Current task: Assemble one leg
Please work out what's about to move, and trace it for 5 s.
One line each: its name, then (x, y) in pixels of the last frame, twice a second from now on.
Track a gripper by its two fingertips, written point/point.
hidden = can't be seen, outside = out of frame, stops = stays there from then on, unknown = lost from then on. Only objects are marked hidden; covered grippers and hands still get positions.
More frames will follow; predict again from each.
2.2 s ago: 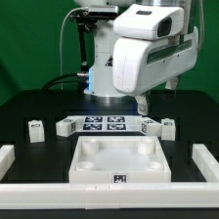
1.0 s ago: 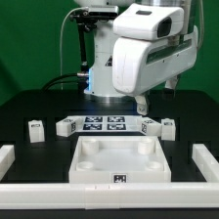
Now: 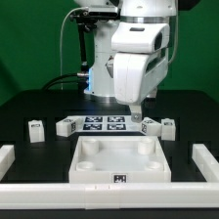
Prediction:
white square tabletop: (119, 160) (119, 160) (119, 160) (119, 160) (119, 160) (116, 161) (126, 162) (136, 164) (148, 165) (160, 165) (160, 165)
gripper: (139, 120)/(149, 108) (133, 131)/(133, 119) (133, 136)/(131, 125) (125, 144)/(125, 131) (120, 151)/(121, 138) (120, 145)/(120, 143) (120, 144)/(120, 143) (122, 145)/(122, 144) (144, 149)/(144, 148) (154, 150)/(154, 148) (155, 156)/(152, 143)

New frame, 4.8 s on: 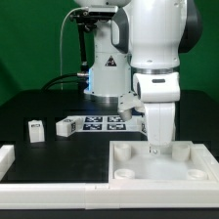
gripper: (154, 152)/(153, 146) (155, 157)/(151, 142) (155, 157)/(151, 142) (152, 135)/(154, 124) (149, 130)/(155, 120) (144, 127)/(169, 121) (156, 125)/(187, 123) (157, 125)/(188, 123) (154, 121)/(184, 120) (154, 125)/(184, 124) (155, 132)/(184, 132)

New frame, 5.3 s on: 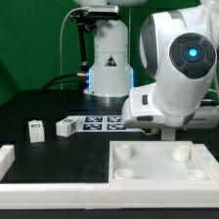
white table leg with tags: (168, 129) (168, 129) (168, 129) (168, 129) (168, 129) (168, 119) (170, 112) (172, 109) (178, 108) (181, 113) (183, 114)
gripper: (151, 132)/(180, 132) (151, 132)/(179, 132) (152, 132)/(180, 131) (154, 131)/(182, 131) (162, 131)/(174, 131) (161, 126)/(174, 126) (163, 106)/(177, 106) (165, 111)/(179, 110) (171, 106)/(186, 105) (174, 111)/(189, 109) (175, 111)/(191, 109)

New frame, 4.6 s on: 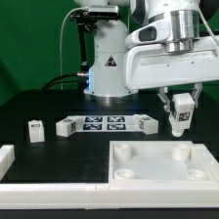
white table leg with tags: (182, 114) (183, 115) (195, 128) (201, 132) (201, 140) (202, 146) (200, 150) stops
gripper: (174, 111)/(190, 109) (175, 111)/(191, 110) (186, 123)/(202, 121) (193, 129)/(209, 127) (188, 137)/(205, 135) (193, 141)/(210, 139) (190, 147)/(207, 145) (190, 147)/(207, 145) (180, 148)/(217, 144) (178, 139)/(216, 135) (182, 137)/(217, 132)

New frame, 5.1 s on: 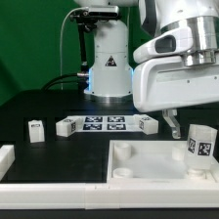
gripper: (184, 137)/outside (182, 143)/outside (188, 143)/(211, 138) (190, 142)/(208, 139) (191, 141)/(210, 143) (198, 140)/(211, 146) (192, 139)/outside (186, 145)/outside (179, 149)/(217, 141) (190, 147)/(207, 143) (190, 147)/(209, 145)

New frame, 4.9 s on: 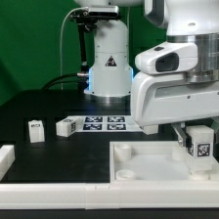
gripper: (190, 147)/(208, 144) (192, 146)/(211, 148) (197, 145)/(210, 150) (187, 144)/outside (181, 149)/outside (182, 153)/(217, 145) (192, 151)/(208, 147) (190, 150)/(210, 149) (192, 149)/(209, 152) (190, 148)/(213, 153) (184, 148)/outside

